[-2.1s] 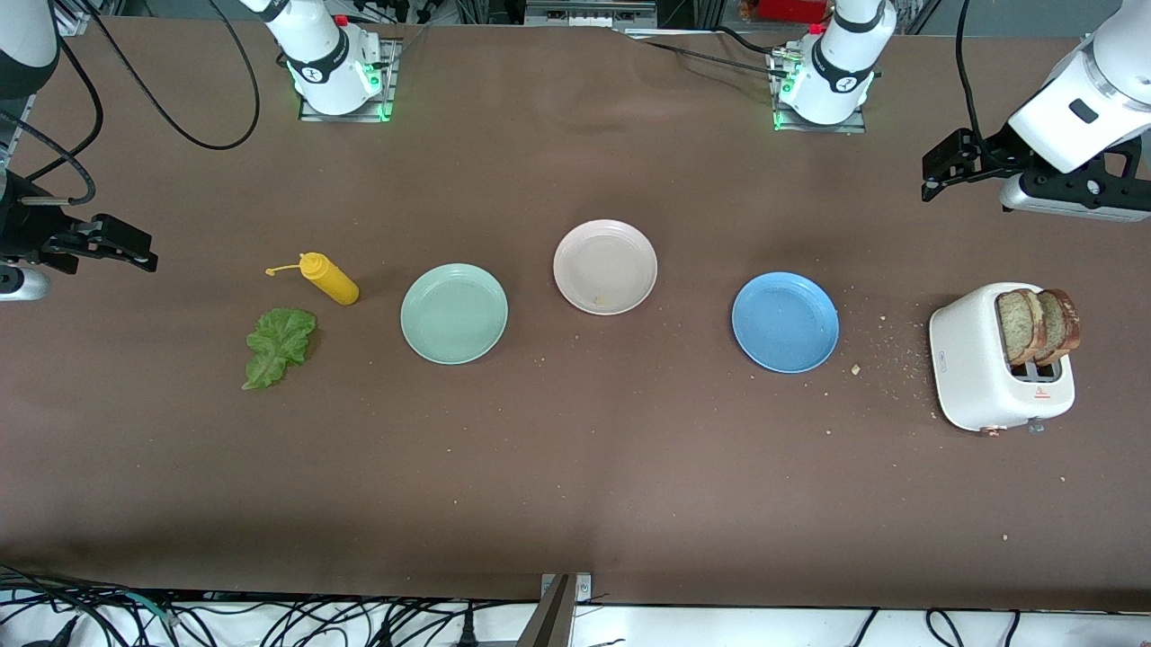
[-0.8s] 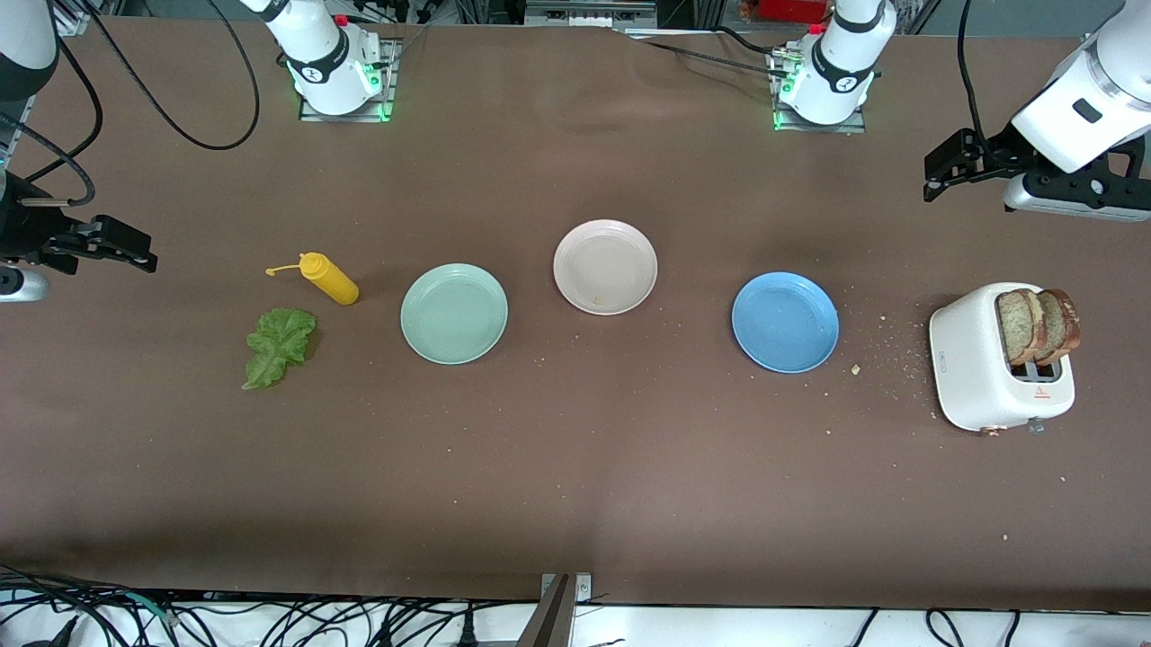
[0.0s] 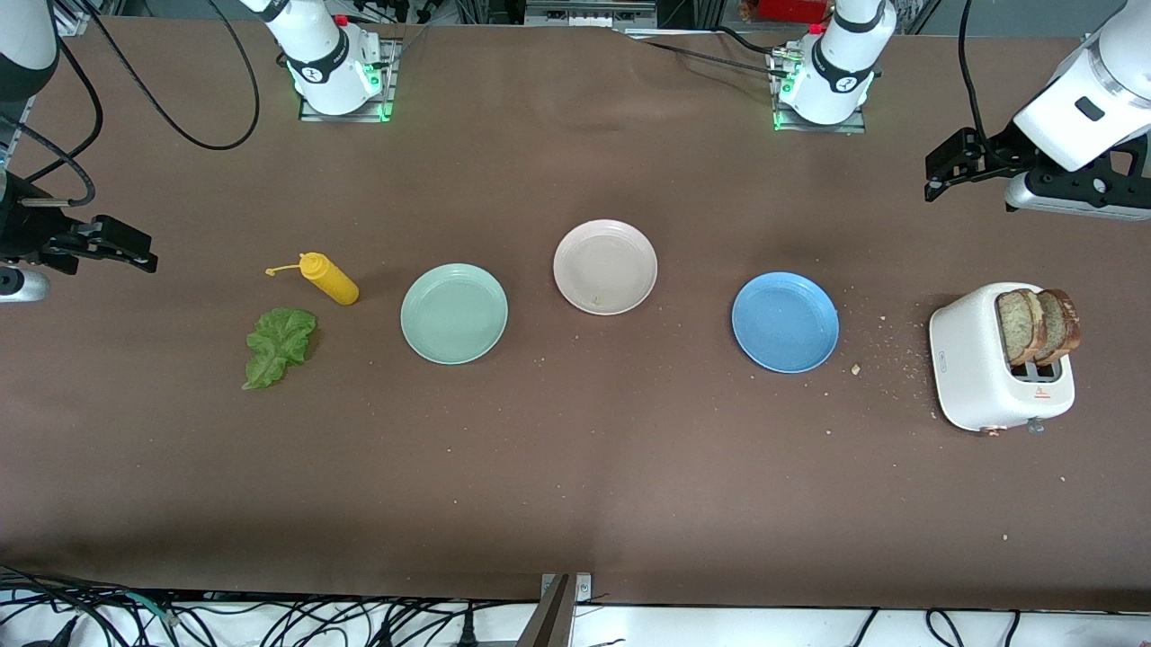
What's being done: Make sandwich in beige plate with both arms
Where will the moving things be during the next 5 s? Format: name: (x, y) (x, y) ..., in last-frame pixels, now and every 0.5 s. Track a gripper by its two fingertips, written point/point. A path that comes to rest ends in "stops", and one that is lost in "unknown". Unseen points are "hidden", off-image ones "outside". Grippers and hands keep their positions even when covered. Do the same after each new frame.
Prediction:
robot's left gripper: (930, 194)/(1004, 203) (930, 193)/(1005, 203) (930, 194)/(1005, 203) (932, 194)/(1007, 203) (938, 195)/(1012, 204) (939, 195)/(1013, 204) (943, 196)/(1018, 204) (960, 205)/(1033, 209) (972, 256)/(1043, 260) (989, 308)/(1052, 315) (992, 312)/(1053, 317)

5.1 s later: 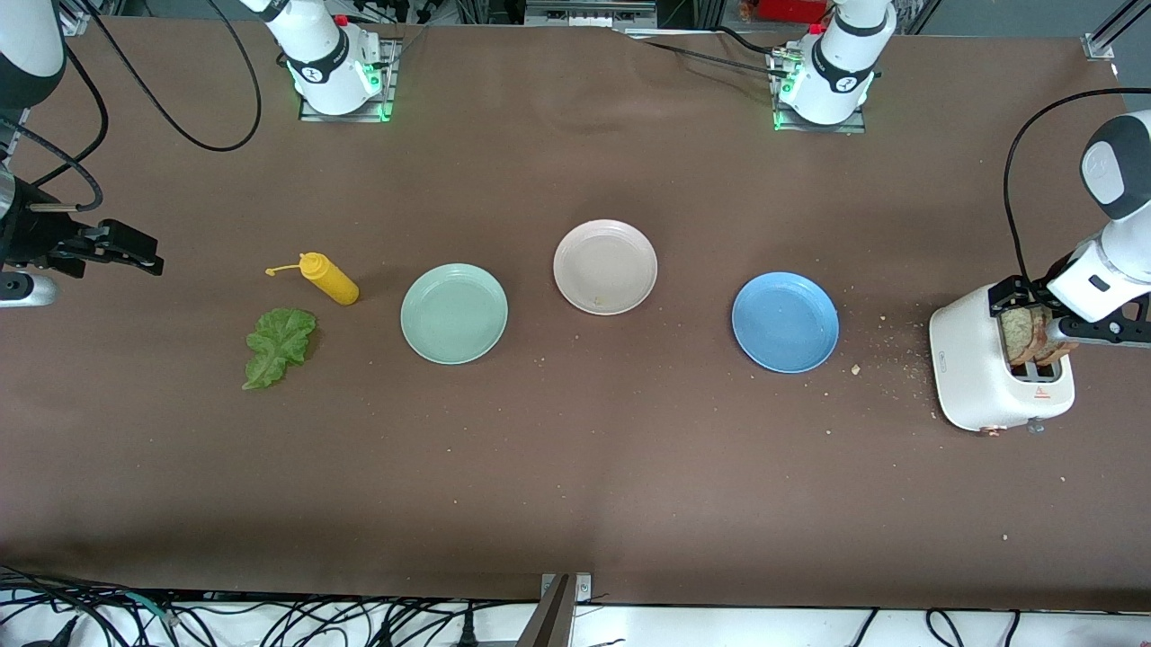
bread slice: (1020, 331) (1018, 331) (1026, 324) (987, 294) (858, 274) (718, 246) (659, 241) (631, 246) (602, 259) (599, 270) (603, 279)
robot's left gripper: (993, 311)/(1051, 316) (1010, 312)/(1025, 313) (1035, 302)/(1040, 302) (1014, 266)/(1020, 267) (884, 261)/(888, 263) (725, 234)/(728, 236) (678, 240)/(679, 242) (653, 245)/(654, 247) (621, 257)/(622, 259) (623, 272)/(625, 276) (642, 277)/(653, 304)

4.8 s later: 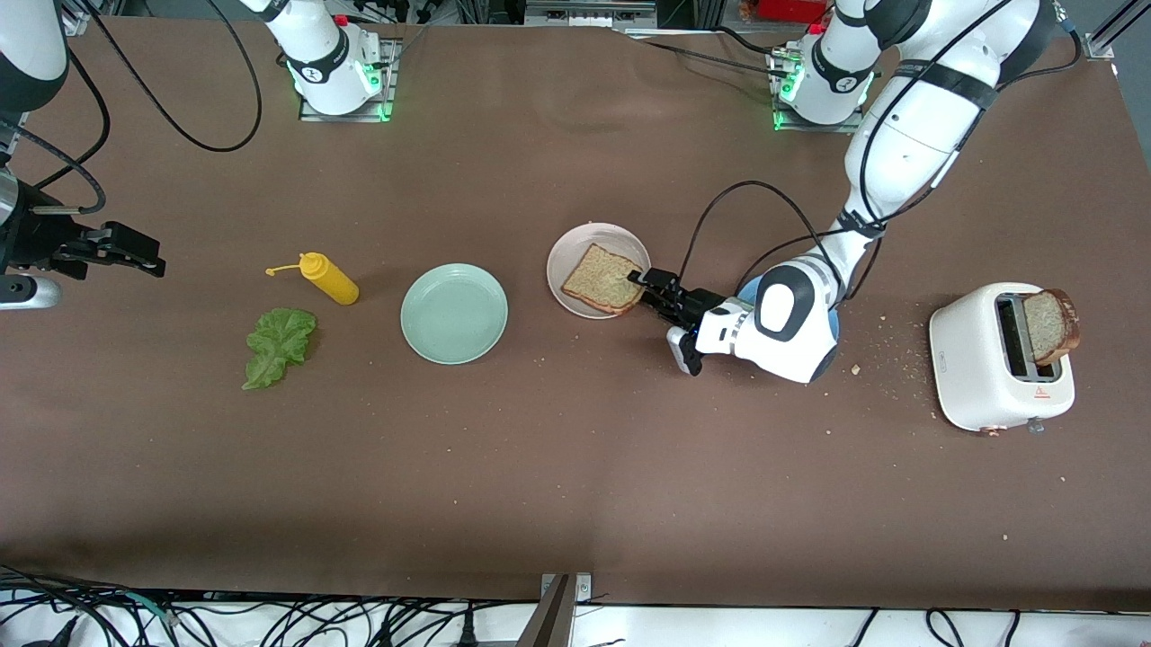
robot's left gripper: (629, 275)/(637, 292) (671, 289)/(685, 325) (746, 300)/(775, 340) (831, 266)/(888, 299) (910, 209)/(982, 235) (905, 185)/(977, 192) (910, 189)/(984, 193) stops
robot's right gripper: (87, 273)/(159, 270) (90, 273)/(162, 270) (130, 290)/(192, 257) (162, 297)/(187, 243) (198, 295)/(197, 240) (247, 288)/(238, 237) (278, 286)/(267, 240) (318, 288)/(304, 244) (338, 295)/(325, 251) (343, 286)/(337, 263) (340, 287)/(337, 273)

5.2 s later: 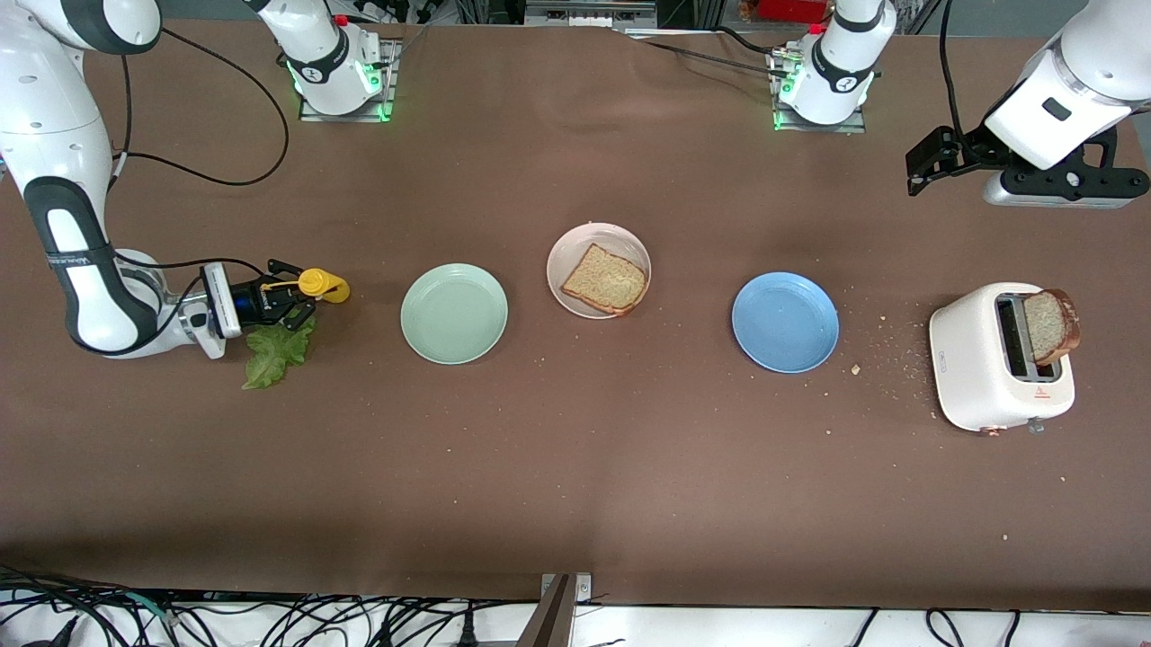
yellow mustard bottle: (322, 284) (300, 283) (331, 277) (399, 271) hidden (461, 236) (486, 239) (495, 239) (502, 236) (501, 240) (470, 259)
robot's right gripper: (336, 286)/(334, 279) (308, 280)/(307, 276) (319, 277)/(318, 272) (413, 253)/(413, 248) (455, 242)/(456, 237) (480, 246)/(480, 242) (503, 248)/(503, 244) (506, 249)/(505, 245) (513, 248)/(512, 244) stops

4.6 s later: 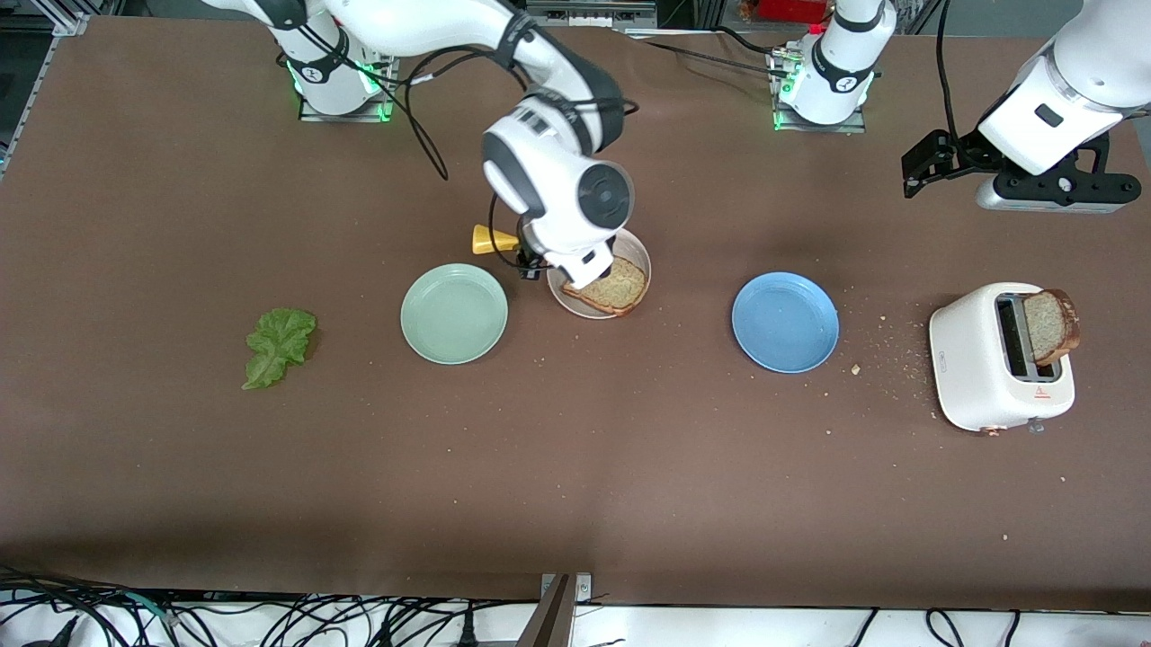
yellow mustard bottle: (500, 241) (460, 265) (421, 288) (376, 305) (359, 304) (346, 303) stops
robot's right gripper: (517, 248)/(518, 244) (514, 253)/(514, 248) (468, 273)/(467, 268) (391, 301)/(389, 296) (367, 300)/(364, 296) (352, 298)/(350, 294) (364, 301)/(362, 297) (367, 301)/(365, 298) (371, 315)/(354, 288) (335, 328)/(309, 287) (269, 316)/(242, 270)

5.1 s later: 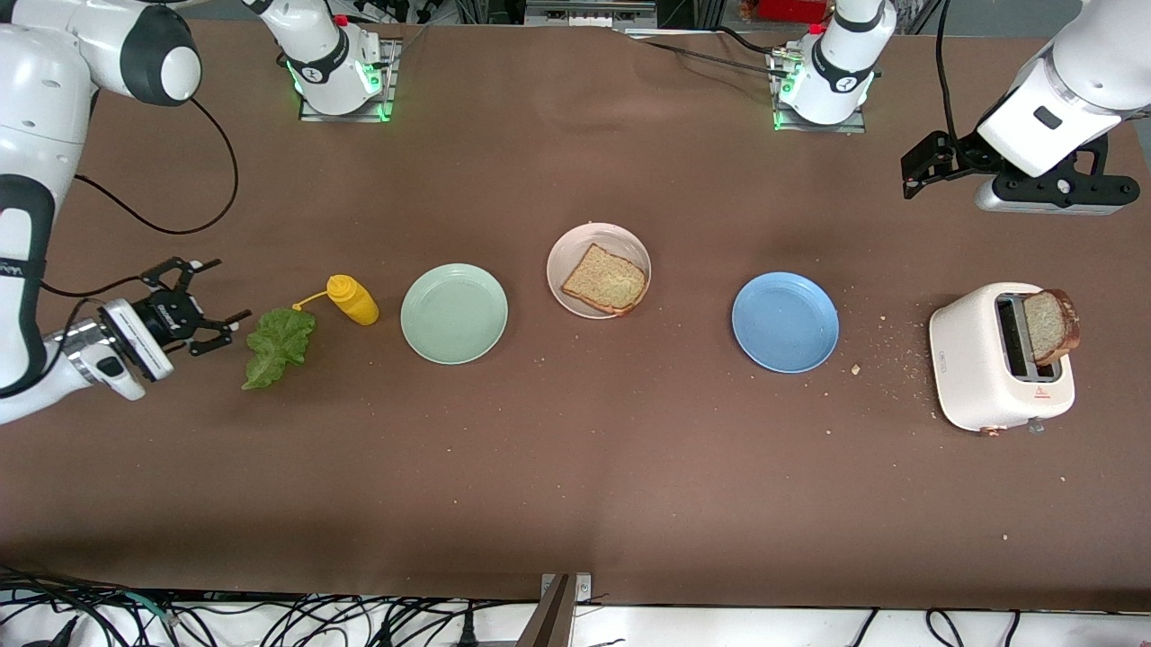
robot's right gripper: (251, 309)/(224, 262) (202, 285)/(181, 237) (198, 281)/(183, 238) (207, 293)/(210, 260) (175, 303)/(219, 282) (195, 313)/(250, 305) (208, 328)/(262, 316) (206, 337)/(261, 326) (224, 348)/(276, 343) (234, 349)/(284, 346) (248, 349)/(282, 347)

